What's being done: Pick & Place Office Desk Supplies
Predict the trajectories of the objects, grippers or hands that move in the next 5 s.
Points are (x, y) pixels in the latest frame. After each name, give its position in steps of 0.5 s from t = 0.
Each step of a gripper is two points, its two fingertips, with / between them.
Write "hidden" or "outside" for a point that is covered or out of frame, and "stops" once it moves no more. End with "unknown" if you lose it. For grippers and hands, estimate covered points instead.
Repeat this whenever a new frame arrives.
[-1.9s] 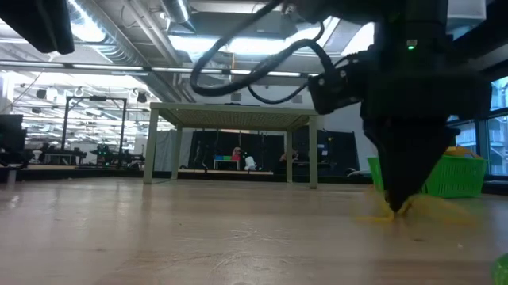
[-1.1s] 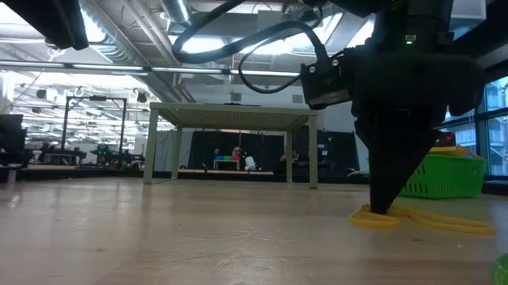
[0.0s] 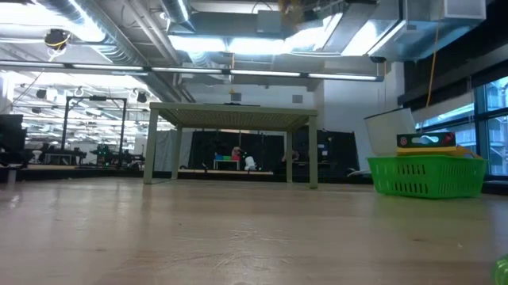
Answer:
yellow cord: (292, 9) (298, 3) (311, 5) hidden hidden hidden (176, 87) hidden hidden hidden hidden
robot's left gripper: outside outside outside outside outside outside (82, 32)/(82, 32) outside outside outside outside

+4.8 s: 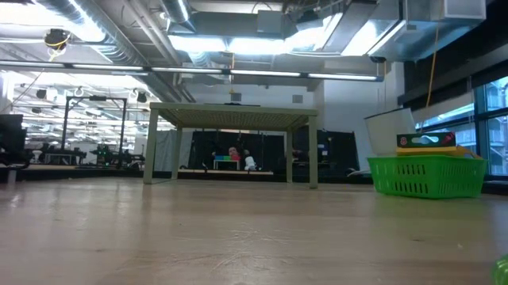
small translucent green object: (502, 271) (502, 271) (502, 271) (502, 271) (496, 270) (491, 270) (374, 82) hidden hidden hidden hidden
robot's left gripper: outside outside outside outside (13, 50)/outside (40, 49)/(24, 42) (76, 43)/(67, 39) (116, 29)/(114, 25) (122, 24)/(122, 20) stops
robot's right gripper: outside outside outside outside/(489, 106) outside/(444, 250) outside (378, 129)/(376, 129) outside outside outside outside

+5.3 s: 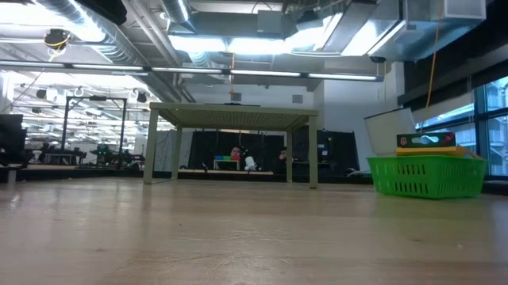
green plastic basket: (427, 176) (427, 176) (427, 176) (427, 176) (427, 176) (427, 176) (427, 176) (427, 176) (427, 176) (427, 176) (399, 124)
robot's right gripper: outside outside outside outside (405, 81)/(414, 89) (412, 143)/(425, 142) (399, 152)/(414, 150) (400, 153)/(415, 151) (403, 160)/(418, 156) (408, 173)/(419, 167) (416, 171)/(418, 170)

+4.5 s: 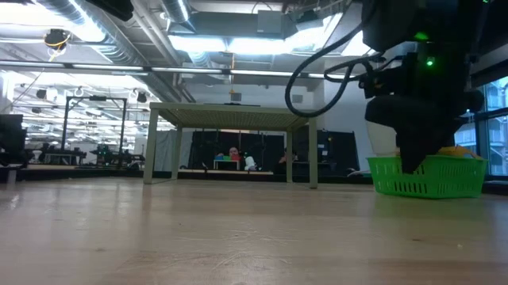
green plastic basket: (427, 176) (399, 124) (370, 72) (333, 33) (288, 61) (277, 85) (280, 94) stops
yellow and green crayon box: (427, 150) hidden hidden hidden (300, 33) (290, 64) (291, 76) (293, 80) stops
robot's left gripper: (130, 18)/(130, 13) (130, 18)/(130, 13) (129, 18)/(130, 13) (131, 17)/(131, 12) (134, 14)/(133, 11) (140, 9)/(139, 7) (141, 9)/(139, 7) (141, 9)/(139, 7) (138, 12)/(136, 10) (137, 12)/(136, 10) (131, 17)/(129, 13)
robot's right gripper: (408, 173)/(419, 167) (416, 171)/(418, 170) (441, 94)/(441, 94) (357, 4)/(357, 4) (300, 49)/(300, 49) (295, 79)/(295, 79) (297, 89)/(297, 89) (296, 89)/(296, 89) (298, 78)/(298, 77) (329, 39)/(336, 48) outside

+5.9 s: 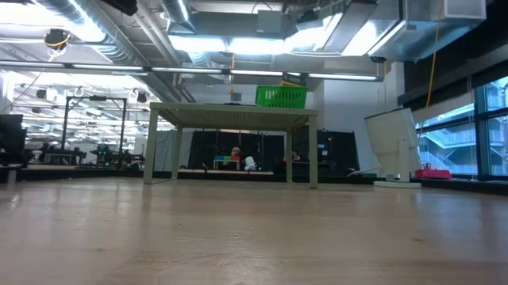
blue plastic basket: hidden hidden hidden (446, 127) (324, 42) (252, 37) (224, 56) (226, 75) (227, 80) (228, 83) (227, 85)
robot's left gripper: (135, 12)/(133, 7) (135, 12)/(133, 8) (135, 12)/(133, 8) (135, 12)/(133, 8) outside outside outside outside stops
robot's right gripper: outside outside outside outside outside (242, 6)/(242, 7) (221, 40)/(222, 40) (222, 63)/(222, 63) (222, 69)/(223, 69) stops

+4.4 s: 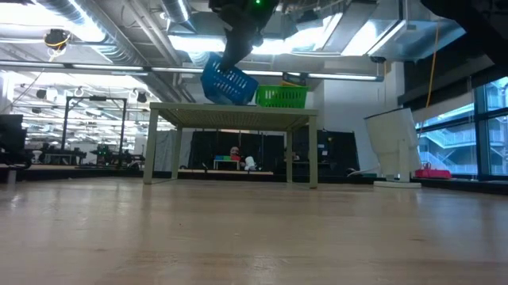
blue plastic basket: (228, 82) (228, 85) (223, 85) (225, 89) stops
robot's left gripper: outside outside outside outside outside outside outside (150, 55)/(151, 59) (176, 65)/(176, 65) (187, 99)/(187, 99) (197, 97)/(197, 97)
robot's right gripper: (223, 70)/(223, 70) (223, 72)/(224, 73) (219, 76)/(219, 76) (218, 79)/(219, 79) (219, 79)/(221, 79) (216, 78)/(221, 79) (234, 25)/(241, 32) outside/(284, 6) outside outside (380, 3)/(382, 6)

